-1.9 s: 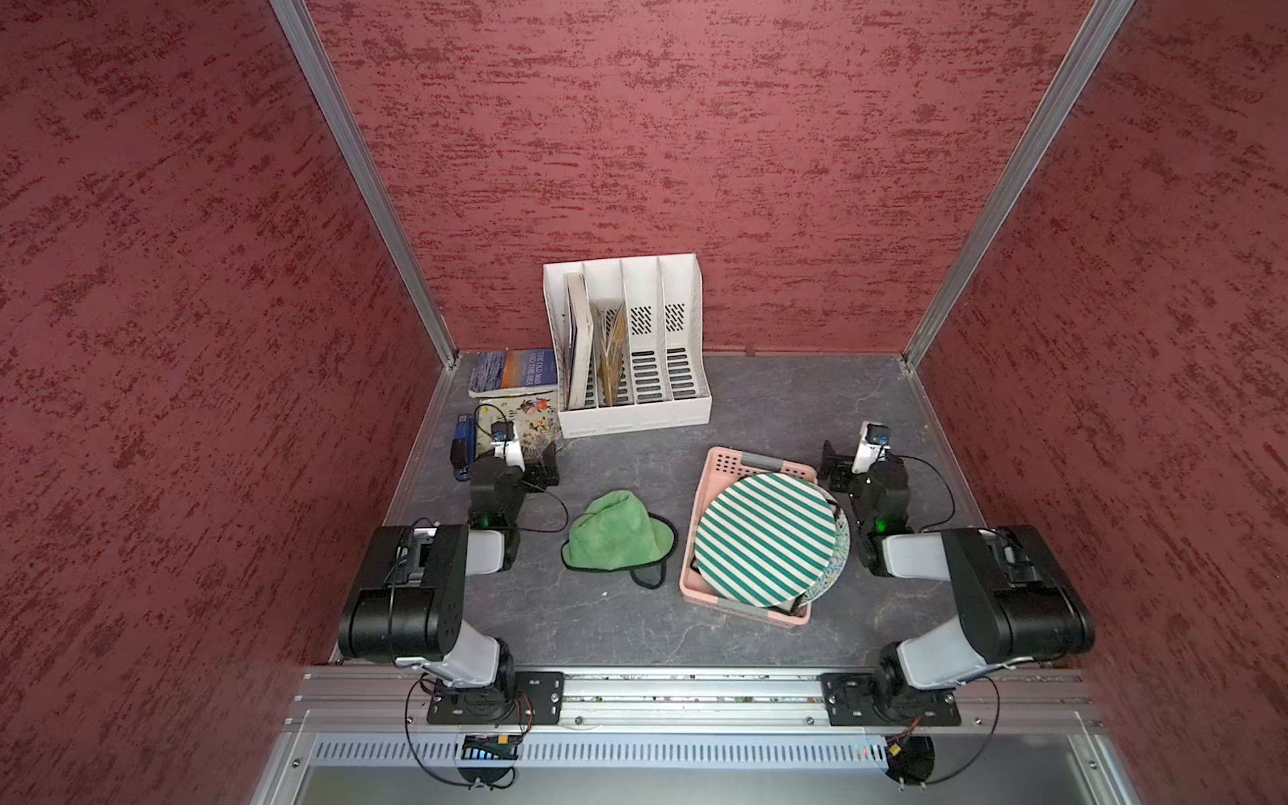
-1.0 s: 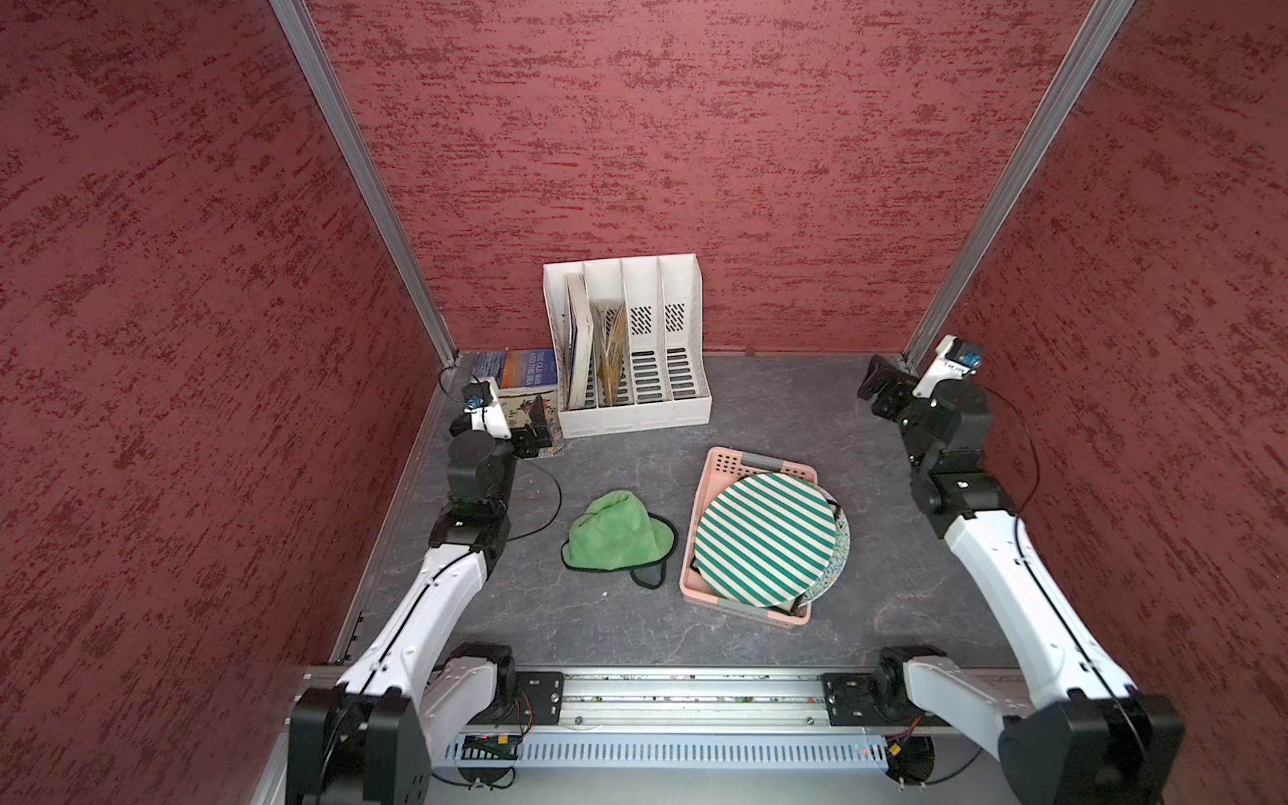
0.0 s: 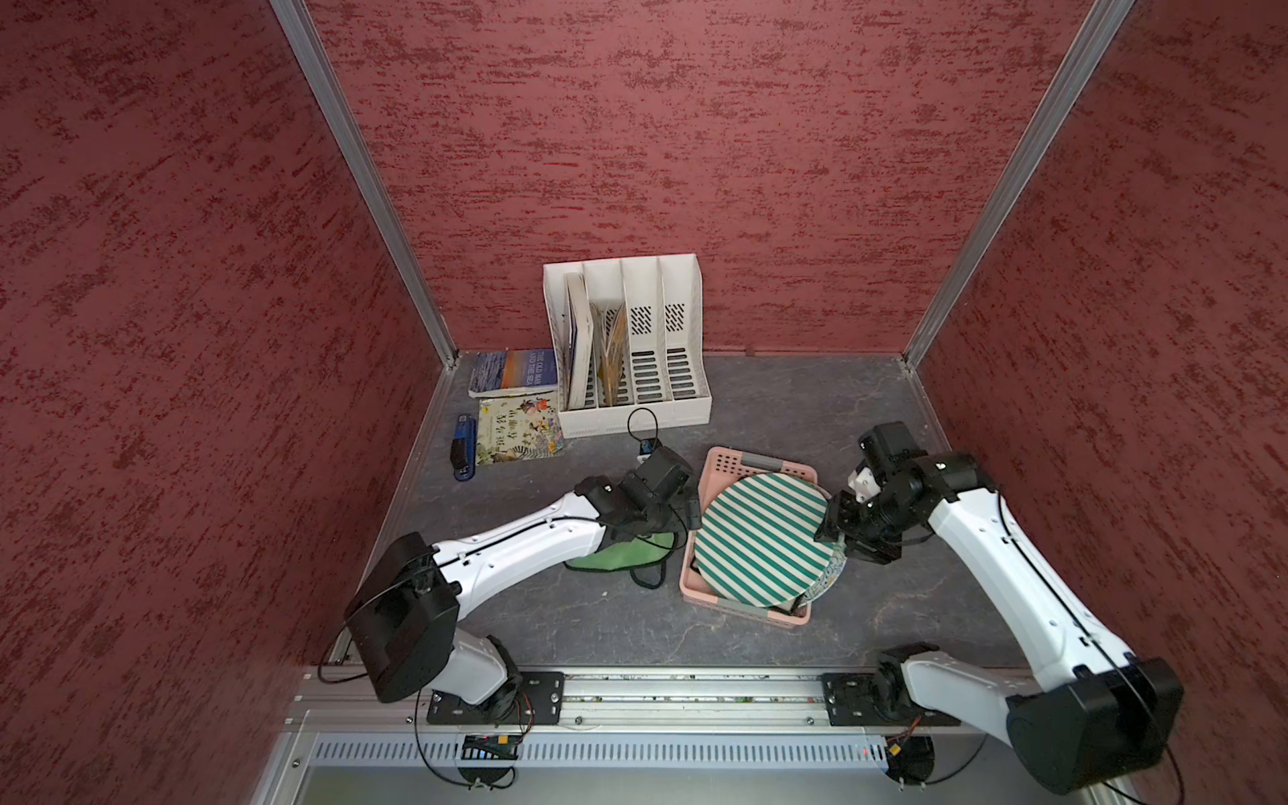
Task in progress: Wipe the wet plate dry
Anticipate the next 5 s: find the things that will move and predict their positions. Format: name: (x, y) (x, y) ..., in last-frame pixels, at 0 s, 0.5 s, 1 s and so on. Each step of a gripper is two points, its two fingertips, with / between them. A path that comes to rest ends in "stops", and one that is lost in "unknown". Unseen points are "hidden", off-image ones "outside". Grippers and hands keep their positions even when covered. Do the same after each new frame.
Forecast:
green and white striped round plate: (765, 539) (759, 527) (757, 513) (797, 445) (798, 443) (771, 417) (777, 369) (760, 364) (753, 373) (764, 332) (750, 354)
green cloth: (618, 535) (618, 535) (618, 535) (618, 535) (628, 530) (695, 414) (769, 382) (722, 362) (740, 347) (736, 368) (705, 356)
robot's left gripper: (652, 513)/(698, 509) (670, 534)/(702, 531) (664, 519)/(700, 515) (583, 548)/(630, 532) (608, 546)/(631, 537) (684, 400)/(686, 400) (774, 411)/(775, 411) (720, 393)/(722, 393) (763, 356)/(764, 356) (735, 400)/(736, 400) (736, 354)/(737, 353)
robot's right gripper: (815, 540)/(844, 554) (794, 526)/(808, 534) (781, 509)/(784, 510) (824, 455)/(827, 456) (819, 456)/(822, 458) (799, 431)/(801, 433) (790, 385)/(791, 387) (793, 364)/(794, 367) (765, 403)/(766, 404) (787, 344)/(788, 345) (766, 402)/(768, 403)

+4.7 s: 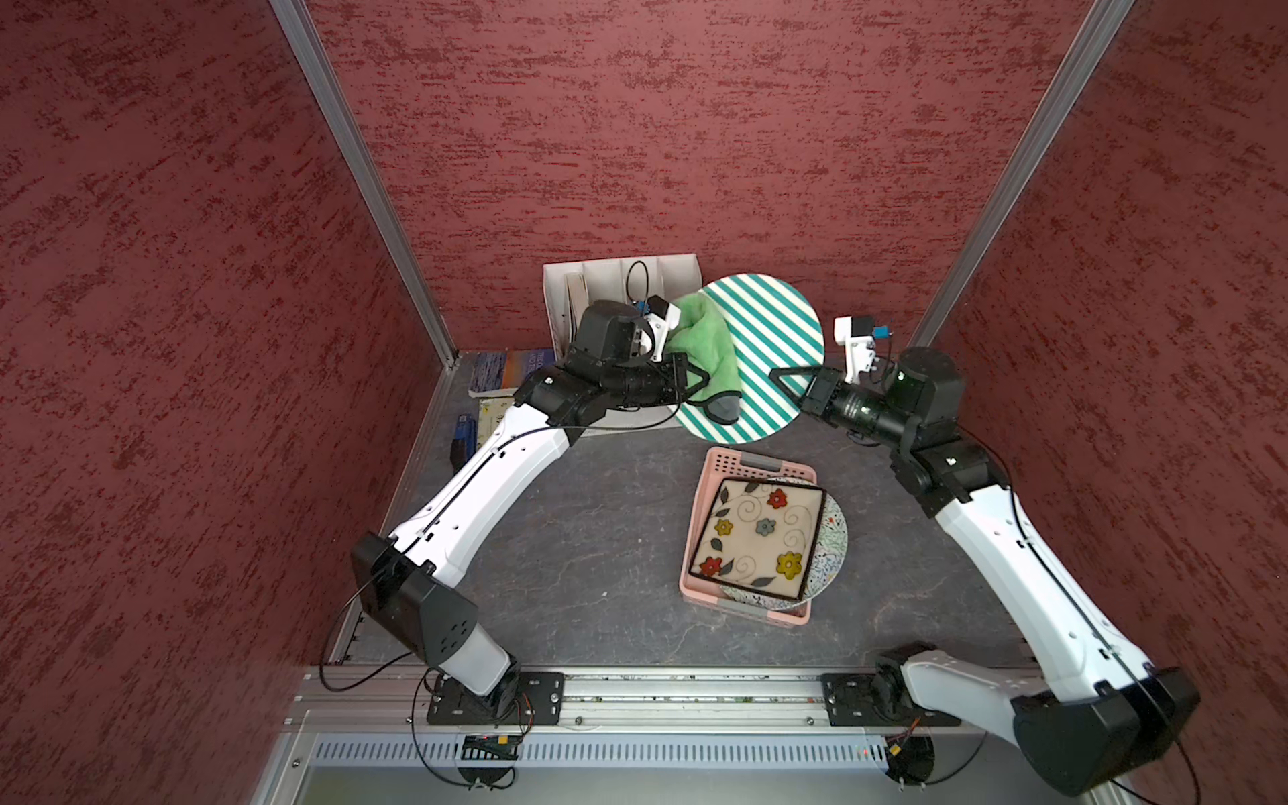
green and white striped round plate: (747, 358) (752, 352) (786, 299) (825, 208) (745, 204) (735, 164) (753, 178) (760, 162) (728, 276) (708, 299) (680, 348)
green cloth: (708, 354) (702, 358) (689, 339) (669, 281) (664, 235) hidden (689, 205) (742, 259) (703, 283) (708, 305) (664, 295)
robot's left gripper: (707, 379)/(708, 379) (764, 384)/(765, 384) (705, 360)/(706, 360) (654, 289)/(654, 288) (676, 191)/(676, 191) (756, 211)/(755, 210) (695, 159)/(694, 158) (738, 271)/(737, 270) (730, 287)/(732, 287) (674, 318)/(676, 318) (708, 309)/(709, 309)
robot's right gripper: (769, 373)/(771, 374) (797, 361)/(799, 362) (758, 371)/(760, 372) (862, 221)/(860, 224) (785, 260)/(782, 262) (823, 175)/(819, 177) (771, 242)/(767, 244) (829, 200)/(826, 202) (751, 291)/(750, 294) (749, 309)/(749, 311) (710, 359)/(712, 361)

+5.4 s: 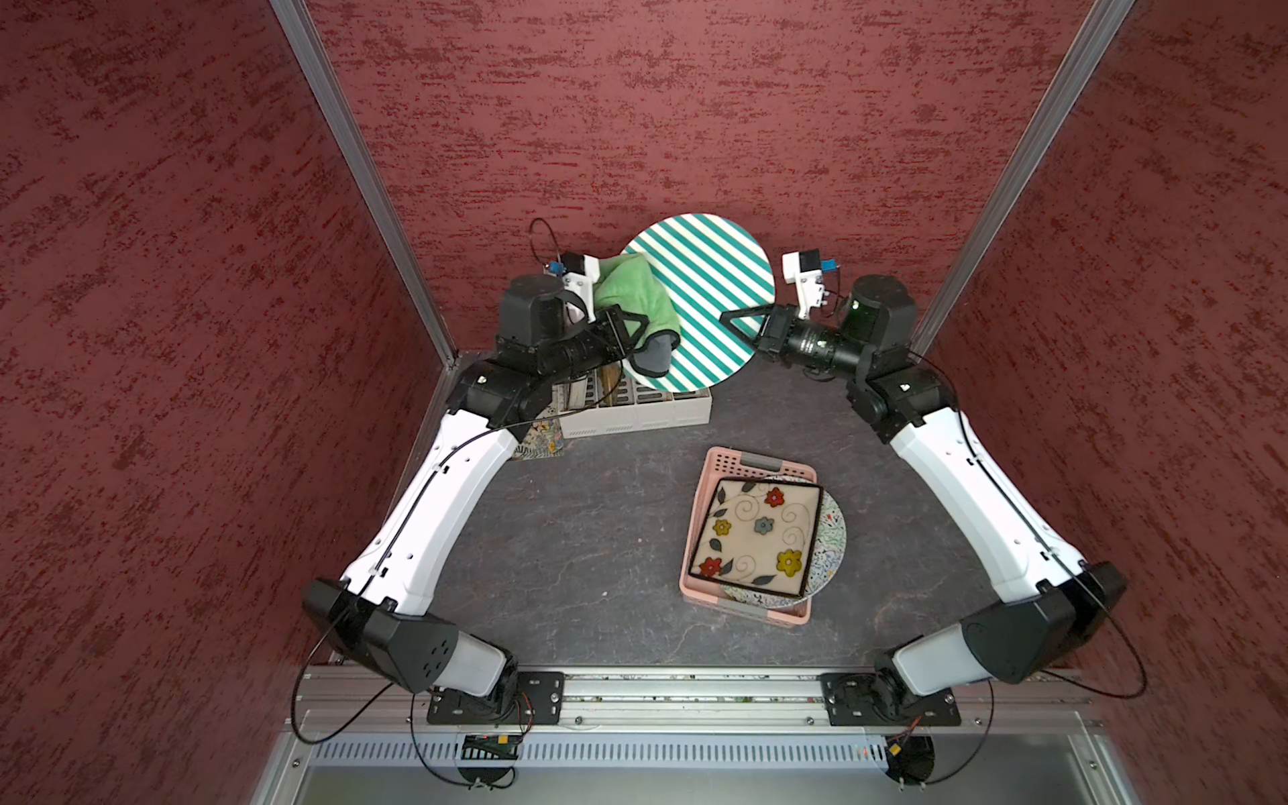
green and white striped round plate: (694, 302) (698, 270) (666, 239) (649, 197) (706, 178) (684, 210) (617, 384) (572, 501) (568, 521) (577, 525) (576, 528)
green cloth: (640, 310) (651, 297) (618, 314) hidden (639, 212) (660, 263) (593, 346) (576, 388) (578, 399) (593, 416) (629, 450)
robot's left gripper: (646, 323)/(647, 322) (671, 307)/(672, 307) (617, 263)/(617, 262) (676, 197)/(675, 197) (640, 189)/(639, 188) (643, 242)/(643, 241) (579, 329)/(580, 329) (577, 380)/(579, 379) (582, 387)/(584, 387) (584, 392)/(585, 392) (612, 418)/(613, 417)
robot's right gripper: (721, 317)/(722, 319) (720, 289)/(721, 291) (718, 279)/(716, 282) (715, 211)/(712, 213) (739, 232)/(736, 234) (798, 214)/(796, 217) (671, 390)/(673, 391) (588, 494)/(591, 494) (601, 502)/(610, 501) (616, 505)/(639, 502) (711, 416)/(733, 419)

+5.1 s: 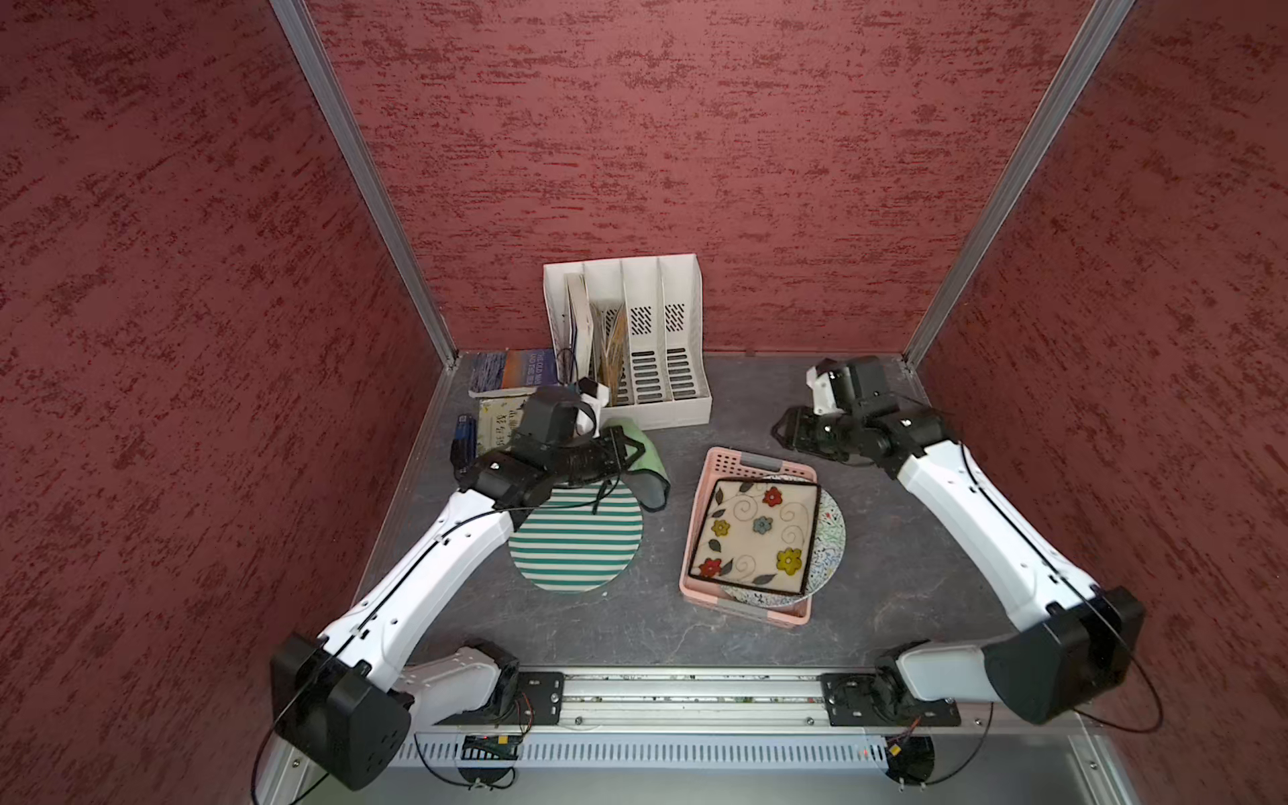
green cloth: (638, 459) (684, 501) (685, 496) (738, 456) (787, 411) (756, 400) (742, 397) (745, 390) (745, 389) (732, 392) (725, 364)
square floral plate: (755, 535) (755, 535) (747, 528) (738, 487) (738, 408) (744, 359) (730, 431) (742, 403) (718, 429) (708, 417) (795, 310)
robot's left gripper: (642, 449)/(643, 449) (683, 489)/(684, 489) (686, 493)/(687, 493) (754, 411)/(755, 411) (777, 440)/(779, 440) (707, 420)/(708, 420) (724, 387)/(725, 387) (716, 372)/(717, 372) (734, 405)/(736, 405) (721, 374)/(723, 374) (679, 356)/(681, 356)
robot's right gripper: (770, 433)/(793, 439) (796, 515)/(831, 526) (776, 512)/(788, 517) (776, 474)/(781, 476) (785, 375)/(787, 379) (786, 358)/(789, 361) (769, 411)/(771, 414) (776, 390)/(779, 392) (800, 378)/(804, 381) (750, 396)/(754, 398) (837, 317)/(837, 322)

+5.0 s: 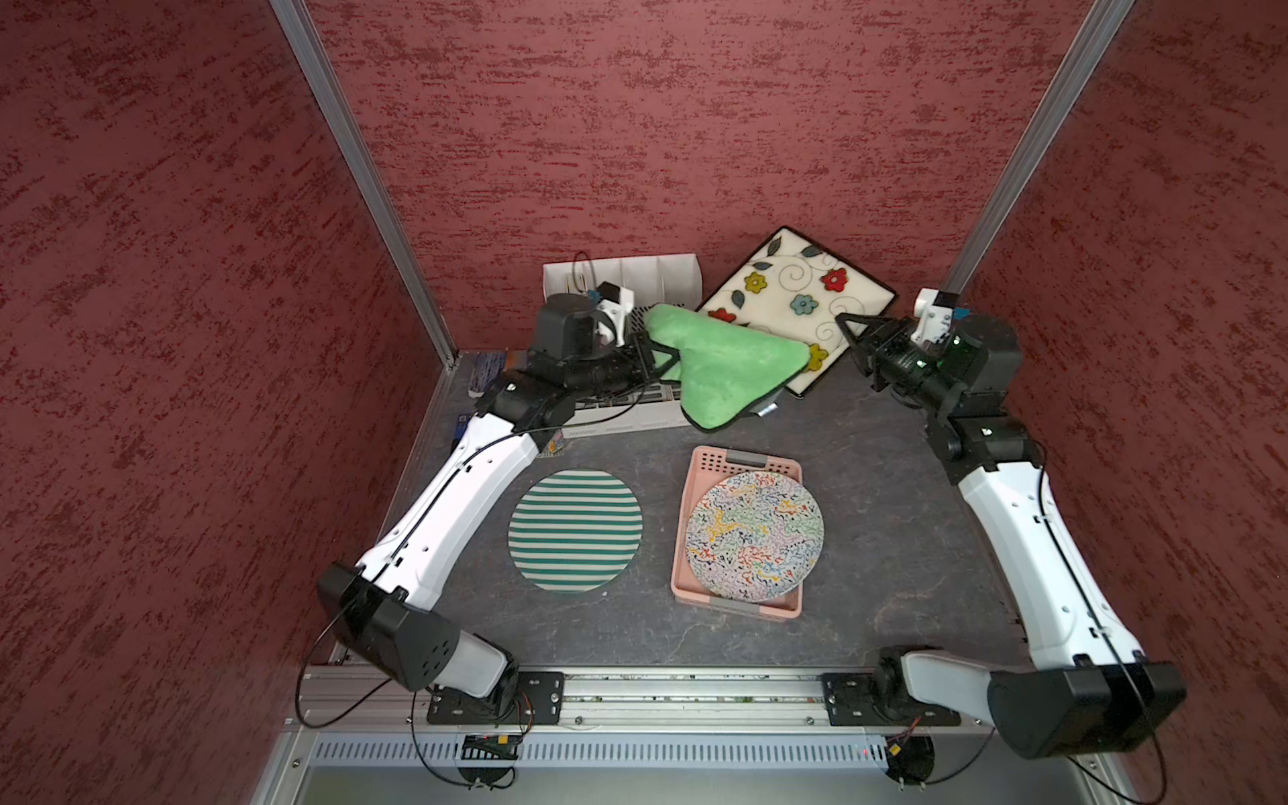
green cloth: (724, 364) (700, 306) hidden (761, 314) hidden (736, 364) (758, 357) (722, 370) (692, 380) (655, 355) (661, 271)
square floral plate: (795, 310) (766, 267) (741, 246) (749, 220) (733, 237) (728, 262) (693, 318) (684, 360) (672, 382) (750, 309) (767, 266)
robot's left gripper: (679, 356)/(680, 356) (687, 269)/(687, 268) (747, 230)/(746, 229) (721, 229)/(721, 228) (742, 287)/(741, 286) (718, 307)/(719, 307) (717, 344)/(719, 344) (657, 331)/(659, 331) (660, 360)/(662, 359) (658, 334)/(659, 334) (659, 265)/(659, 264)
robot's right gripper: (837, 317)/(838, 322) (824, 280)/(820, 284) (786, 242)/(780, 245) (795, 243)/(791, 247) (805, 203)/(801, 207) (769, 269)/(769, 274) (748, 290)/(749, 294) (711, 370)/(713, 373) (755, 336)/(757, 340) (788, 297)/(789, 302) (807, 272)/(803, 277)

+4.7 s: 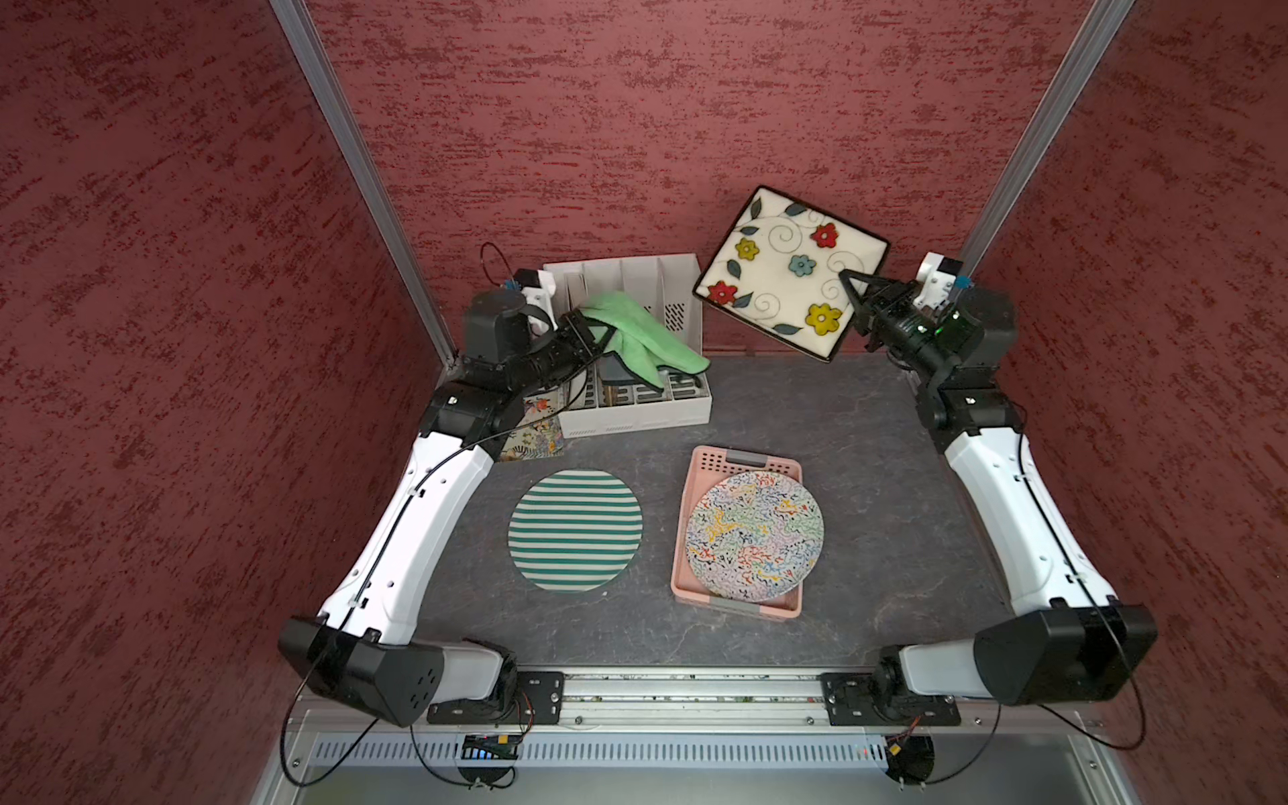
green cloth: (642, 340) (671, 237) (681, 240) (694, 282) (623, 307) (559, 332) (560, 347) (569, 354) (613, 363) (634, 394) (635, 408)
square floral plate: (791, 272) (754, 264) (737, 242) (728, 203) (669, 345) (606, 476) (580, 521) (574, 532) stops
robot's left gripper: (616, 328)/(617, 327) (680, 228)/(679, 228) (760, 240)/(760, 240) (726, 221)/(726, 220) (594, 292)/(595, 291) (561, 314)/(562, 314) (560, 334)/(561, 333) (566, 337)/(567, 336) (575, 351)/(576, 350) (637, 398)/(638, 397) (643, 396)/(644, 395)
robot's right gripper: (841, 272)/(840, 278) (791, 276)/(788, 281) (837, 191)/(832, 196) (794, 203)/(790, 208) (813, 275)/(812, 280) (628, 434)/(631, 435) (600, 489)/(604, 489) (598, 483)/(608, 481) (602, 425)/(620, 422) (808, 471)/(841, 486) (797, 529)/(810, 538)

